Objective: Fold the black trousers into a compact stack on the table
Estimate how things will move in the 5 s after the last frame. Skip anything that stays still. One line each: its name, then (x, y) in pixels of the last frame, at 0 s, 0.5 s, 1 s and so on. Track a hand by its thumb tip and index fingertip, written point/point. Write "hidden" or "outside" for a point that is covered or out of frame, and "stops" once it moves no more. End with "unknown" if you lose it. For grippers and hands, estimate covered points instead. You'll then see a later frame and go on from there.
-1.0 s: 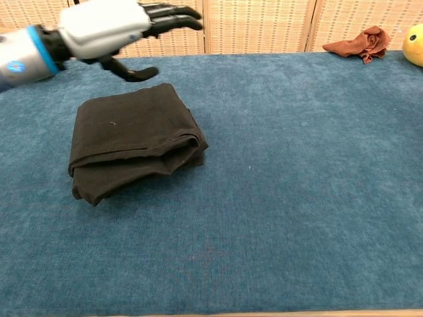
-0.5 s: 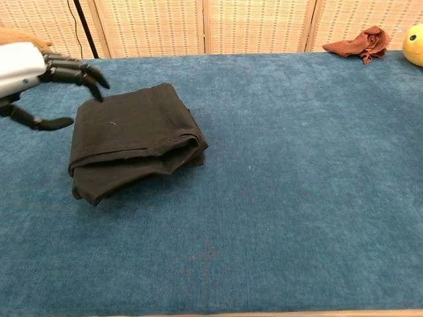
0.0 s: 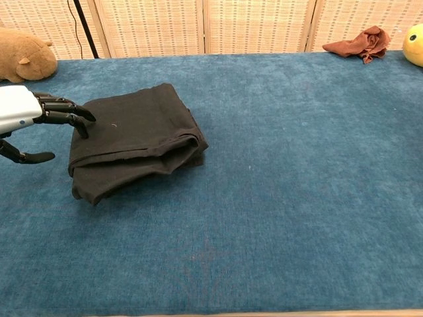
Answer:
black folded trousers: (132, 140) (133, 141) (133, 141) (133, 141) (135, 139) (137, 136) (120, 123) (60, 147) (16, 175) (10, 188) (5, 194)
five-fingered robot hand: (54, 156)/(87, 137) (77, 165)/(100, 149) (75, 170)/(100, 149) (81, 178)/(124, 129) (83, 168)/(119, 143) (89, 157)/(117, 141) (63, 123)/(93, 107) outside outside outside outside

